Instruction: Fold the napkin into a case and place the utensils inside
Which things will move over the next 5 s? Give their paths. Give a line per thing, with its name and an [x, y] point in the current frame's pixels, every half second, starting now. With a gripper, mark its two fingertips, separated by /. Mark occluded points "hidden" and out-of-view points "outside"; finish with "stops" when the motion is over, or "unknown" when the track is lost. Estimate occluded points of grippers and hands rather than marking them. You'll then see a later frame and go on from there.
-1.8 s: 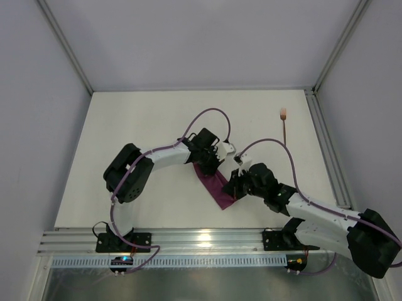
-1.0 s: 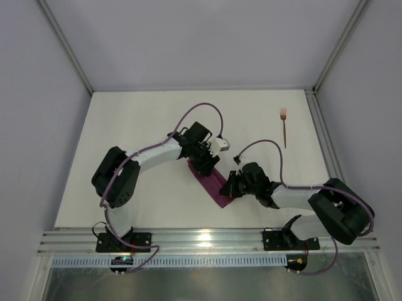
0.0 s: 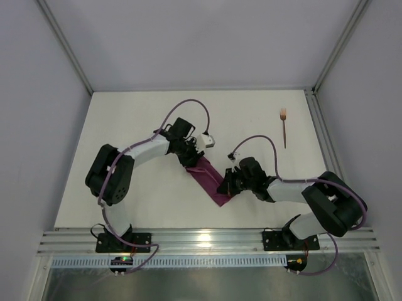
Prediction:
purple cloth napkin: [210, 179] [207, 180] [207, 180] [207, 180] [204, 182] stops
robot's left gripper: [194, 163]/[196, 167] [189, 156]/[192, 164] [190, 160]/[191, 164] [188, 172]/[188, 172] [180, 181]/[182, 189] [186, 175]/[189, 192] [191, 181]/[191, 201] [189, 185]/[189, 186] stops
robot's right gripper: [218, 190]/[218, 190] [217, 189]/[217, 189] [217, 189]/[217, 189] [220, 185]/[220, 185] [217, 179]/[217, 179] [217, 179]/[217, 179] [217, 179]/[217, 179] [217, 179]/[217, 179] [217, 178]/[220, 177] [203, 186]/[205, 178] [194, 185]/[196, 175]

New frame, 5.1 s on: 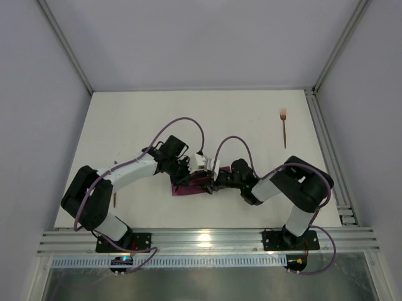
robot's left gripper: [188, 185]/[188, 185] [187, 185]/[187, 185] [188, 184]/[188, 184] [188, 185]/[188, 185] [189, 186]/[189, 186] [189, 186]/[189, 186] [186, 180]/[188, 185] [181, 169]/[182, 172] [181, 177]/[185, 185] [180, 179]/[180, 179] [181, 179]/[181, 179]
robot's right gripper: [193, 185]/[196, 174] [198, 190]/[201, 180] [199, 191]/[202, 181] [197, 191]/[199, 181] [193, 188]/[196, 178] [189, 189]/[192, 180] [189, 185]/[189, 185] [189, 187]/[189, 187] [189, 186]/[189, 186] [189, 186]/[189, 186] [184, 180]/[184, 180]

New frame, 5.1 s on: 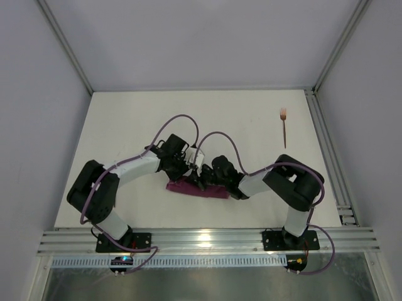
purple cloth napkin: [199, 187] [195, 180] [194, 180] [194, 179] [195, 179] [195, 179] [195, 178] [196, 177] [198, 176] stops
robot's left gripper: [180, 179]/[180, 179] [177, 180]/[177, 180] [175, 178]/[175, 178] [170, 175]/[173, 179] [173, 172]/[178, 177] [172, 174]/[175, 178] [174, 176]/[174, 176] [178, 174]/[178, 174] [182, 168]/[182, 168] [176, 169]/[176, 169] [176, 169]/[176, 169]
robot's right gripper: [186, 179]/[186, 179] [188, 174]/[188, 174] [185, 173]/[185, 173] [187, 174]/[187, 174] [188, 176]/[188, 176] [188, 176]/[188, 176] [188, 176]/[188, 176] [186, 176]/[187, 175] [185, 176]/[189, 172] [190, 174]/[194, 171] [193, 173]/[198, 168]

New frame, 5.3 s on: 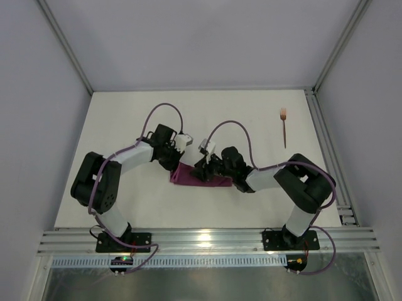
robot's right gripper: [190, 173]/[194, 166] [179, 172]/[182, 164] [178, 170]/[182, 162] [179, 171]/[181, 164] [182, 172]/[182, 172] [182, 171]/[182, 171] [181, 169]/[182, 168] [184, 169]/[188, 164] [187, 162]/[192, 159] [187, 164]/[190, 161] [187, 162]/[187, 162]

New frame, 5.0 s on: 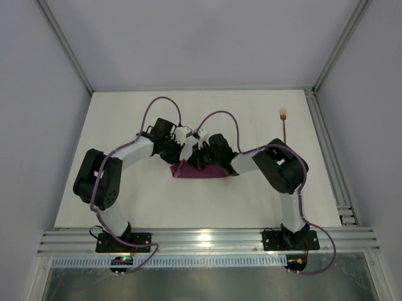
robot's left gripper: [179, 163]/[179, 163] [182, 158]/[182, 158] [180, 158]/[183, 160] [174, 164]/[180, 173] [179, 167]/[179, 168] [178, 165]/[178, 165] [178, 165]/[178, 165] [178, 165]/[178, 165] [177, 163]/[180, 166] [173, 149]/[179, 156] [169, 152]/[174, 158]
robot's right gripper: [187, 162]/[187, 162] [185, 163]/[185, 163] [184, 162]/[184, 162] [184, 163]/[184, 163] [184, 163]/[185, 162] [193, 161]/[198, 157] [196, 170]/[203, 161] [202, 177]/[203, 175] [206, 171]/[206, 171] stops

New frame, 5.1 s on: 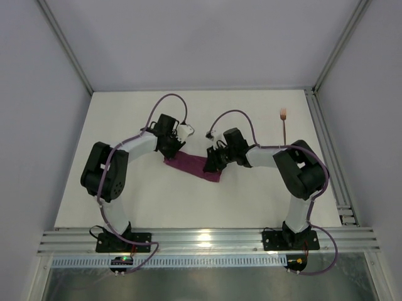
purple cloth napkin: [193, 166] [194, 163] [194, 161] [195, 160] [196, 159] [196, 160] [195, 161] [195, 161] [195, 161] [194, 157] [193, 154]
robot's right gripper: [204, 170]/[206, 169] [208, 166]/[210, 165] [212, 161]/[212, 161] [214, 155]/[219, 153] [202, 140]/[208, 138] [180, 157]/[181, 157] [177, 158]/[177, 158] [178, 159]/[178, 159] [178, 159]/[178, 159] [173, 159]/[173, 159] [171, 157]/[171, 157]

